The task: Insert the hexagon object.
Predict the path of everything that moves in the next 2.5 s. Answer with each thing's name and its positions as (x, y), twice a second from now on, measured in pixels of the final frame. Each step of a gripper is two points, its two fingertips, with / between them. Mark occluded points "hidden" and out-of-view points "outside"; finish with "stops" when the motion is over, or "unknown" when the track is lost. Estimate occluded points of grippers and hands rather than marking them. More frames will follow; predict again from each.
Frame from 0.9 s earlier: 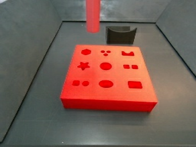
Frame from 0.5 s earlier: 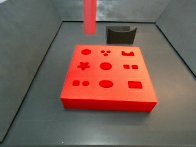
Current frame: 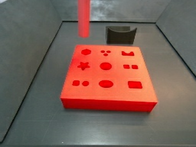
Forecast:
red hexagonal peg: (84, 14) (93, 20) (91, 23) (85, 26) (85, 31) (83, 38)
robot gripper: outside (87, 1)/(101, 2) (85, 6)/(99, 7) (78, 12)/(92, 13) (78, 20)/(91, 21) (76, 31)/(89, 32)

